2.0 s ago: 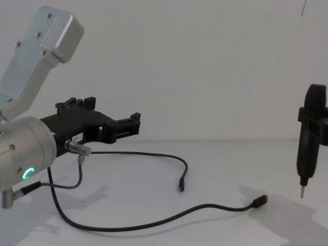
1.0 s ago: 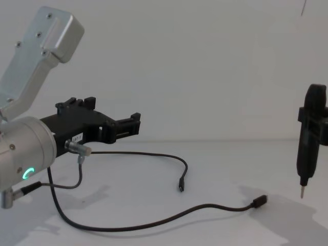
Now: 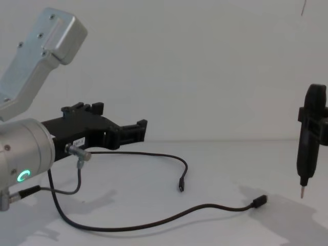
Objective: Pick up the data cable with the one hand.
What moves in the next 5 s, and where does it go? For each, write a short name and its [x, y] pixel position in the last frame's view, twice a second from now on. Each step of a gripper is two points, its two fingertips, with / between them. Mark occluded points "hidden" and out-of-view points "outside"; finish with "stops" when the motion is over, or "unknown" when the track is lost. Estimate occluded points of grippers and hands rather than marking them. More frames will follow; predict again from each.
robot's left gripper: [105, 103]/[146, 122] [126, 117]/[164, 139] [154, 138]/[187, 166] [168, 154]/[200, 181] [186, 168]/[219, 195] [198, 180]/[231, 210] [201, 195]/[236, 224] [207, 204]/[233, 224] [209, 208]/[231, 224] [210, 210]/[228, 223] [211, 212]/[226, 222]

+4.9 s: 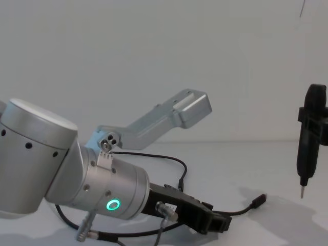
black data cable: [144, 200] [144, 200] [143, 200] [142, 200] [142, 200] [141, 199] [137, 188] [135, 180] [134, 176] stops
black tester pen: [310, 136] [310, 136] [310, 136] [310, 136] [310, 136] [312, 121] [316, 90] [315, 70] [312, 54] [300, 54] [289, 58]
robot's left gripper: [211, 211]/[226, 222] [212, 213]/[224, 221] [213, 214]/[221, 220] [214, 215]/[219, 218] [215, 215]/[218, 217] [215, 213]/[218, 216] [209, 190]/[211, 193] [207, 169]/[209, 172] [206, 162]/[209, 165] stops
robot's right gripper: [303, 115]/[317, 113] [303, 115]/[317, 113] [303, 115]/[317, 113] [303, 115]/[317, 113] [303, 115]/[317, 113] [307, 99]/[320, 97] [315, 64]/[327, 65] [315, 44]/[327, 46] [314, 25]/[326, 27] [302, 28]/[313, 31] [289, 35]/[300, 38]

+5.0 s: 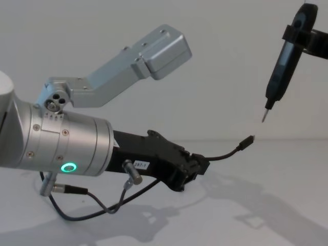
black tester pen: [289, 58] [283, 66] [278, 75] [276, 78] [275, 75] [275, 73] [275, 72] [276, 70] [275, 73] [271, 78] [270, 79]
robot's right gripper: [289, 35]/[300, 38] [283, 43]/[294, 46] [276, 55]/[288, 57] [273, 56]/[284, 58] [274, 52]/[285, 54] [274, 51]/[285, 53] [274, 50]/[285, 52] [275, 48]/[286, 49] [273, 51]/[285, 53] [269, 56]/[281, 57] [268, 57]/[280, 58]

